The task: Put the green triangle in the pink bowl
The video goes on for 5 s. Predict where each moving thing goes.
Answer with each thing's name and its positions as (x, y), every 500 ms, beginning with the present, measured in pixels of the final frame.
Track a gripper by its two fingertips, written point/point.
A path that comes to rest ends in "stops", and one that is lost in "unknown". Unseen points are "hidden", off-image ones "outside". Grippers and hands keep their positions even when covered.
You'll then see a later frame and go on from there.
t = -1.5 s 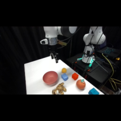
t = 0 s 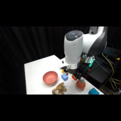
green triangle toy: hidden hidden hidden hidden hidden hidden hidden hidden (57, 91) (47, 78) (46, 74)
robot gripper: (67, 75)/(76, 80) (71, 85)/(80, 89) outside outside outside outside outside outside (55, 88)/(61, 90) (46, 76)/(50, 78) (46, 72)/(48, 74)

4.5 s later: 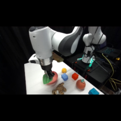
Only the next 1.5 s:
green triangle toy: (47, 79) (46, 74) (47, 74) (50, 77)
robot gripper: (47, 76)/(50, 79) (46, 72)/(48, 74) (47, 71)/(50, 74) (47, 71)/(50, 75)

